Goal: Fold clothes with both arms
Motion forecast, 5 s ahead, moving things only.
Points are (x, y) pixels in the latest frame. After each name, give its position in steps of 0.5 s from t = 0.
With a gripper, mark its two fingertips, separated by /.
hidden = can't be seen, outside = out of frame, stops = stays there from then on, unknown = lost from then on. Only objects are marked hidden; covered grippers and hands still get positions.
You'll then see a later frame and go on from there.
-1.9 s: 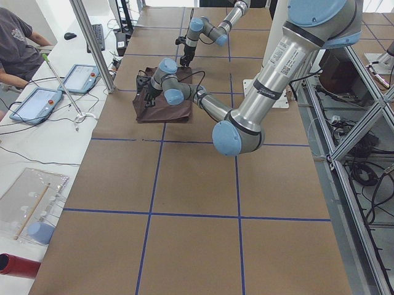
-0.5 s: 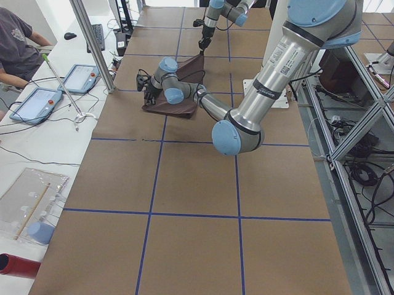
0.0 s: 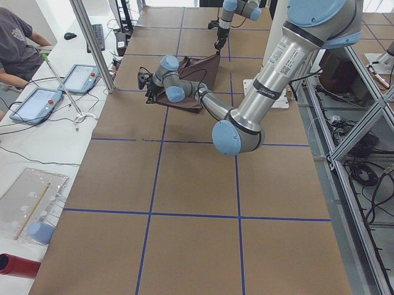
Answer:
dark brown shirt: (188, 85) (201, 81) (203, 80) (204, 79) (204, 79) (204, 79) (203, 79) (203, 80) (202, 80) (190, 87) (179, 93)
robot's left gripper: (148, 103)/(147, 97) (166, 95)/(165, 89) (189, 92)/(187, 85) (210, 99)/(207, 91) (216, 106)/(213, 99) (214, 107)/(211, 101) (212, 108)/(210, 103) (211, 107)/(210, 104) (203, 103)/(203, 103) (173, 104)/(173, 103) (138, 102)/(138, 102)
robot's right gripper: (218, 55)/(218, 55) (235, 58)/(235, 58) (247, 61)/(248, 57) (234, 54)/(239, 48) (223, 49)/(229, 45) (222, 50)/(229, 45) (222, 50)/(228, 46) stops

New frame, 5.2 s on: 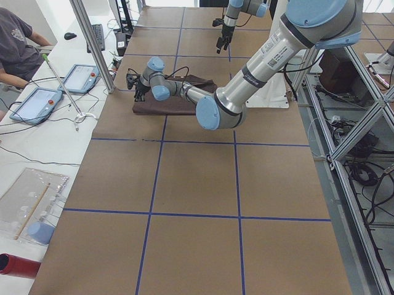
robot's left gripper: (136, 100)/(136, 99) (151, 103)/(150, 96) (153, 105)/(152, 98) (153, 105)/(153, 98) (153, 106)/(153, 99) (154, 106)/(153, 99) (154, 106)/(153, 99) (154, 106)/(153, 99) (154, 106)/(153, 99) (154, 106)/(153, 98) (156, 102)/(155, 94)
robot's right gripper: (219, 54)/(225, 50) (211, 72)/(217, 67) (209, 83)/(211, 75) (207, 84)/(207, 76) (211, 73)/(210, 65) (209, 78)/(212, 72) (208, 83)/(212, 79) (207, 84)/(212, 81) (208, 84)/(211, 82) (209, 83)/(210, 83) (210, 80)/(210, 80)

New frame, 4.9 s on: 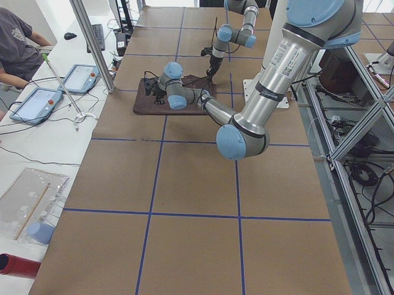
dark brown shirt: (174, 96) (178, 95) (180, 94) (180, 94) (180, 93) (180, 93) (181, 93) (182, 93) (191, 91) (194, 89) (193, 88)
robot's left gripper: (155, 103)/(154, 95) (177, 98)/(174, 90) (206, 103)/(202, 95) (215, 109)/(211, 103) (217, 111)/(212, 104) (219, 112)/(214, 106) (219, 112)/(216, 107) (218, 106)/(218, 106) (226, 100)/(226, 100) (236, 88)/(236, 88) (223, 81)/(223, 81)
robot's right gripper: (209, 81)/(210, 81) (213, 77)/(213, 77) (215, 78)/(215, 77) (215, 77)/(215, 77) (215, 77)/(215, 77) (215, 77)/(215, 76) (215, 76)/(215, 76) (215, 76)/(215, 76) (221, 70)/(221, 70) (231, 62)/(231, 62) (219, 58)/(219, 58)

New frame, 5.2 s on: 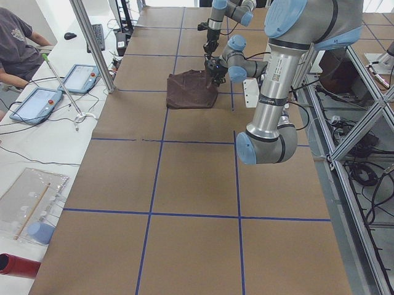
dark brown shirt: (193, 88) (189, 89) (188, 89) stops
robot's left gripper: (214, 82)/(213, 82) (192, 86)/(192, 86) (177, 95)/(177, 95) (159, 103)/(158, 98) (164, 101)/(163, 88) (169, 99)/(169, 85) (178, 96)/(177, 84) (187, 94)/(187, 93) (179, 96)/(179, 96) (151, 98)/(151, 98) (142, 102)/(142, 102)
robot's right gripper: (209, 59)/(210, 59) (193, 62)/(193, 62) (180, 69)/(180, 69) (165, 69)/(169, 68) (161, 64)/(170, 61) (172, 63)/(177, 62) (180, 61)/(180, 61) (180, 52)/(180, 52) (180, 49)/(181, 49) (181, 49)/(182, 48) (180, 46)/(181, 46)

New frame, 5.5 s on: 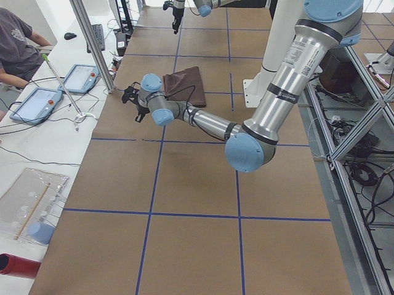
robot's left gripper: (140, 119)/(140, 119) (132, 145)/(133, 145) (131, 171)/(137, 161) (157, 208)/(165, 187) (160, 213)/(168, 192) (163, 211)/(171, 190) (171, 215)/(177, 194) (174, 218)/(179, 196) (173, 215)/(179, 193) (171, 212)/(177, 190) (170, 211)/(176, 190)
robot's right gripper: (176, 34)/(177, 32) (179, 14)/(180, 12) (185, 7)/(186, 2) (189, 6)/(190, 1) (192, 6)/(192, 1) (192, 9)/(192, 4) (192, 10)/(192, 5) stops

